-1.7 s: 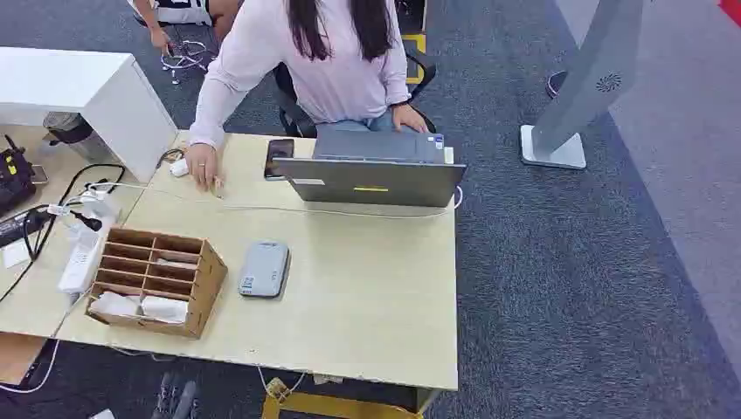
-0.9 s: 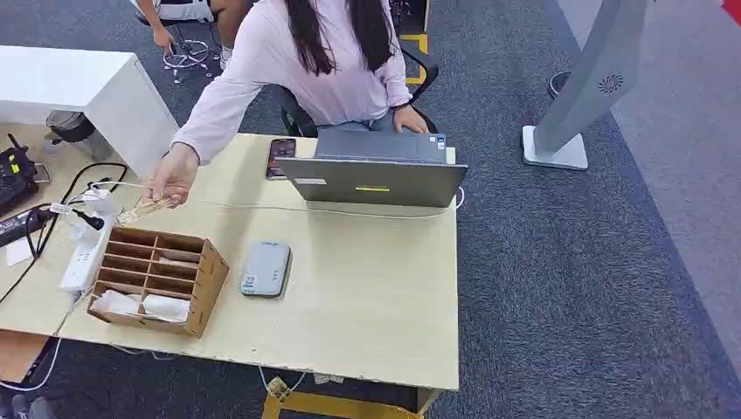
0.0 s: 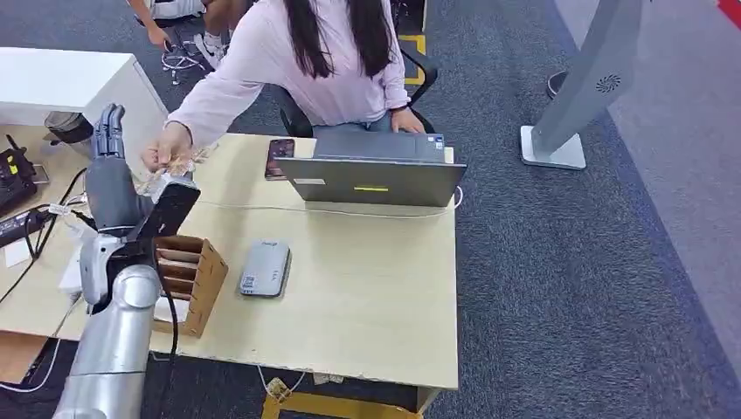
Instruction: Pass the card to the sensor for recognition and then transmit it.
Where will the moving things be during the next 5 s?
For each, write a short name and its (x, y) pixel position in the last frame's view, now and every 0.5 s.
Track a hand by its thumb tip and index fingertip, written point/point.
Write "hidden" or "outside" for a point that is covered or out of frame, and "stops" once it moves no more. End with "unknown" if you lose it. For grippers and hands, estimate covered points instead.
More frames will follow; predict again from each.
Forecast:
tan patterned card: (159, 176) (163, 173) (167, 171) (190, 181) (243, 213) (254, 226) (254, 235) (254, 245) (254, 248) (252, 237) (227, 173)
robot hand: (189, 169)/(120, 108) (178, 172)/(133, 129) (168, 174)/(146, 150) (183, 188)/(175, 174) (235, 216)/(228, 201) (246, 230)/(240, 213) (248, 240)/(243, 221) (249, 249)/(245, 229) (250, 252)/(246, 231) (247, 242)/(244, 221) (221, 177)/(216, 156)
human hand on the left: (164, 160)/(152, 169) (172, 160)/(164, 172) (180, 161)/(176, 175) (211, 154)/(205, 172) (274, 136)/(261, 159) (284, 128)/(272, 154) (279, 124)/(272, 152) (275, 119)/(272, 150) (287, 122)/(276, 159) (276, 142)/(271, 164) (264, 133)/(260, 161)
background person's hand: (169, 41)/(164, 50) (174, 40)/(170, 49) (180, 39)/(175, 48) (184, 39)/(179, 48) (185, 40)/(180, 50) stops

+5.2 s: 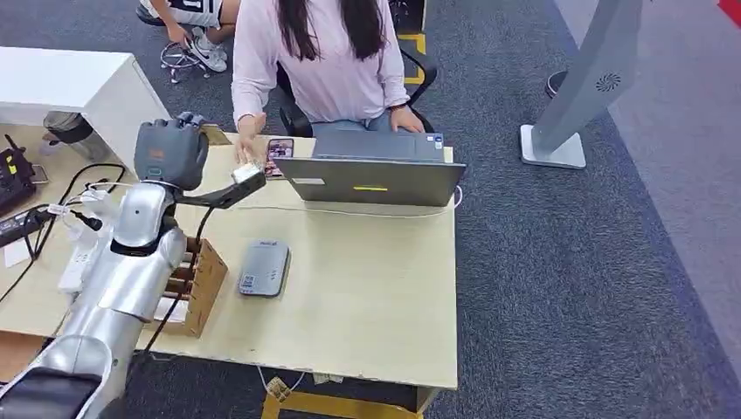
tan patterned card: (212, 134) (205, 91) (221, 152) (225, 160) stops
thin brown card: hidden hidden hidden hidden hidden hidden hidden hidden (148, 314) (151, 305) (158, 258)
robot hand: (205, 138)/(198, 118) (197, 98)/(190, 74) (220, 125)/(206, 47) (231, 252)/(224, 183) (218, 337)/(214, 273) (172, 341)/(162, 274) (157, 336)/(145, 270) (147, 330)/(137, 279) (135, 319)/(134, 305) (136, 310)/(135, 296) (141, 263)/(138, 251)
human hand on the left: (262, 120)/(256, 159) (208, 104)/(200, 110) (208, 134)/(215, 148) (260, 134)/(252, 155) (287, 127)/(274, 153) (290, 121)/(280, 144) (291, 122)/(280, 147) (284, 120)/(272, 145) (281, 120)/(269, 146) (282, 126)/(266, 153) (266, 139)/(256, 158)

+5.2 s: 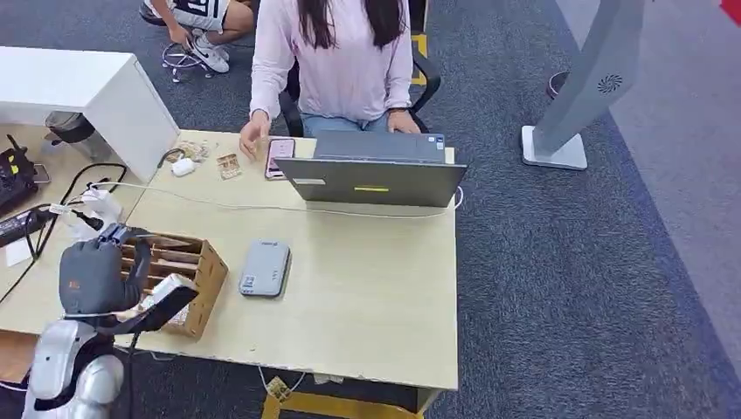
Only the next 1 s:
thin brown card: (161, 240) (185, 203) (208, 166)
robot hand: (142, 244)/(139, 233) (152, 207)/(151, 182) (162, 170)/(162, 132)
human hand on the left: (259, 144)/(252, 160) (237, 148)/(228, 159) (214, 152)/(204, 158)

